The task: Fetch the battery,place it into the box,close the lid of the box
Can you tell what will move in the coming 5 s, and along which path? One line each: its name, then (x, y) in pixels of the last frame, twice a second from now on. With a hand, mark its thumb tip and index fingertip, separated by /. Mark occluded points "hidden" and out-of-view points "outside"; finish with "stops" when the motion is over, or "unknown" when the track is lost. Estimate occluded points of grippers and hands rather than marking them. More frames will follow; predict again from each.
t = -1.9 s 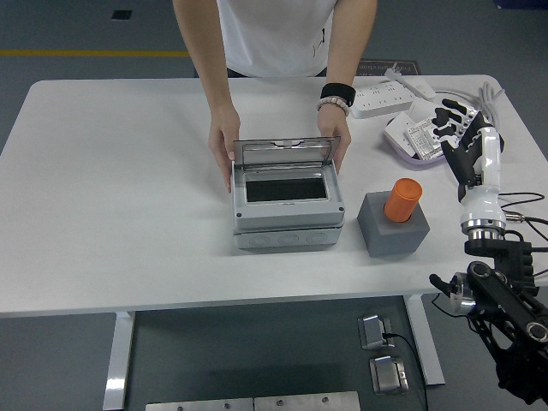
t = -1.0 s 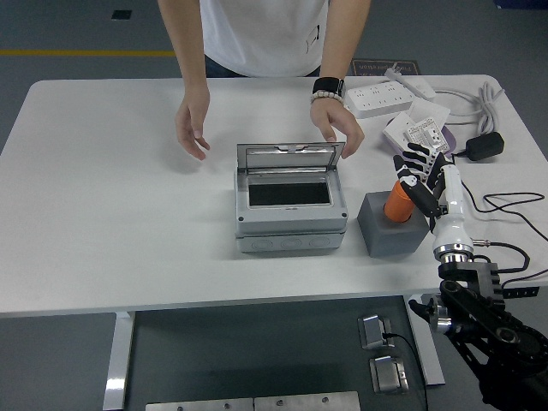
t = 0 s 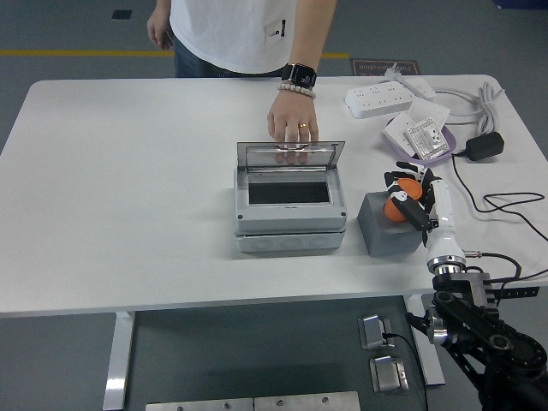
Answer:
orange cylindrical battery: (402, 200) (402, 200) (400, 200) (400, 201) (400, 205) (399, 196) (395, 181) (379, 188) (350, 190) (320, 191) (308, 193)
five-fingered robot hand: (387, 174)/(397, 164) (386, 177)/(393, 169) (384, 182)/(384, 174) (384, 183)/(383, 176) (384, 180)/(381, 172) (382, 170)/(380, 160) (373, 160)/(369, 151) (352, 176)/(347, 168) (322, 183)/(317, 176) (292, 186)/(286, 177) (283, 198)/(277, 177)
human hand on the left: (160, 46)/(166, 49) (200, 34)/(199, 39) (205, 25)/(208, 30) (193, 32)/(191, 38) (230, 149)/(218, 182) (234, 171)/(232, 186) (213, 141)/(213, 153) (186, 58)/(185, 66) (201, 38)/(203, 43) (206, 39)/(209, 43) (207, 40)/(211, 44)
human hand on the right: (271, 137)/(280, 163) (267, 140)/(277, 161) (272, 139)/(278, 161) (295, 133)/(316, 144) (339, 158)/(341, 176) (339, 161)/(340, 172) (312, 140)/(314, 149) (281, 141)/(287, 161) (273, 140)/(281, 165) stops

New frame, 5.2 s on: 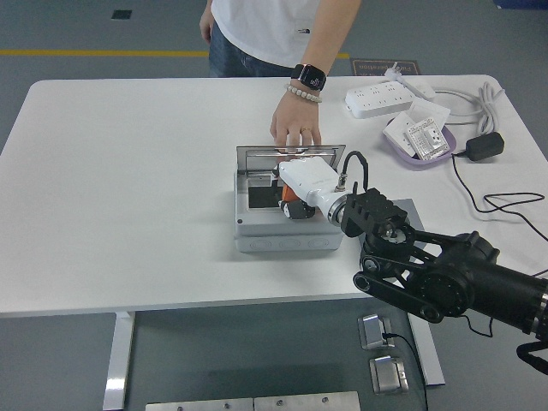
orange cylindrical battery: (304, 193) (290, 197) (285, 198) (283, 193) (281, 191) (282, 188) (280, 186) (279, 188) (284, 205) (285, 209) (286, 210)
grey electrical box: (290, 209) (290, 209) (285, 212) (287, 219) stops
five-fingered robot hand: (280, 203)/(274, 177) (267, 206)/(259, 182) (261, 208)/(253, 182) (258, 202)/(249, 181) (255, 200)/(244, 180) (252, 196)/(244, 180) (248, 193)/(238, 176) (245, 194)/(238, 175) (238, 199)/(241, 173) (236, 180)/(244, 156) (241, 136)/(249, 117)
human hand on the left: (208, 40)/(211, 45) (208, 40)/(211, 45) (208, 40)/(211, 45) (207, 40)/(211, 45) (206, 40)/(210, 45) (207, 40)/(210, 45) (207, 41)/(211, 45) (207, 41)/(211, 45) (207, 41)/(211, 45) (163, 58)/(161, 69) (248, 165)/(257, 175)
human hand on the right: (273, 139)/(281, 164) (274, 138)/(282, 164) (271, 140)/(280, 160) (269, 142)/(279, 165) (268, 143)/(278, 167) (268, 144)/(278, 167) (268, 144)/(278, 167) (269, 144)/(278, 168) (269, 144)/(278, 168) (267, 142)/(277, 169) (265, 141)/(277, 174)

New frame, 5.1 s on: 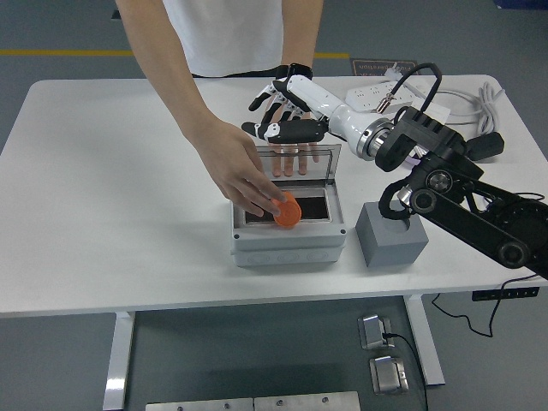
transparent hinged lid: (286, 165) (286, 165) (286, 165) (286, 165) (286, 168) (285, 173) (284, 175) (283, 177) (283, 178) (283, 182) (283, 191)
five-fingered robot hand: (242, 127)/(250, 109) (264, 89)/(272, 75) (275, 98)/(279, 88) (280, 114)/(292, 112) (282, 126)/(295, 130) (286, 148)/(300, 149) (293, 156)/(309, 156) (298, 155)/(315, 155) (296, 154)/(313, 155) (293, 163)/(313, 160) (291, 179)/(314, 172)
human hand on the left: (272, 190)/(283, 200) (195, 157)/(197, 174) (147, 108)/(133, 124) (155, 83)/(134, 91) (179, 56)/(169, 64) (206, 33)/(210, 38) (204, 37)/(208, 41) (205, 38)/(208, 42) (205, 39)/(209, 43) (203, 40)/(207, 45) (197, 43)/(203, 48)

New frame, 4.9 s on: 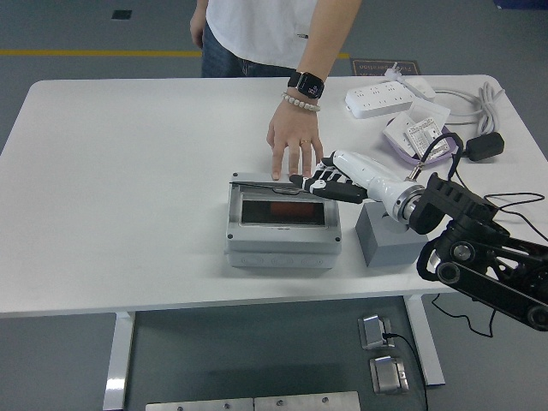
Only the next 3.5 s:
grey electrical box: (283, 221) (283, 221) (283, 221) (283, 221) (277, 188) (277, 187) (277, 187) (279, 178)
transparent hinged lid: (283, 188) (283, 203) (283, 206) (283, 206) (277, 172) (277, 170) (277, 170) (279, 146)
five-fingered robot hand: (290, 178)/(314, 171) (292, 183)/(315, 175) (319, 164)/(342, 159) (385, 118)/(402, 122) (485, 105)/(460, 119) (516, 104)/(473, 108) (517, 95)/(472, 99) (514, 86)/(470, 92)
human hand on the left: (197, 44)/(203, 48) (196, 42)/(202, 47) (171, 56)/(170, 63) (241, 152)/(219, 195) (247, 127)/(221, 170) (232, 141)/(214, 176) (234, 148)/(221, 176) (232, 127)/(219, 158)
human hand on the right: (270, 146)/(276, 179) (269, 146)/(276, 179) (307, 149)/(332, 167) (325, 170)/(339, 199) (306, 136)/(326, 161) (314, 144)/(330, 171) (309, 144)/(328, 167) (309, 128)/(330, 149)

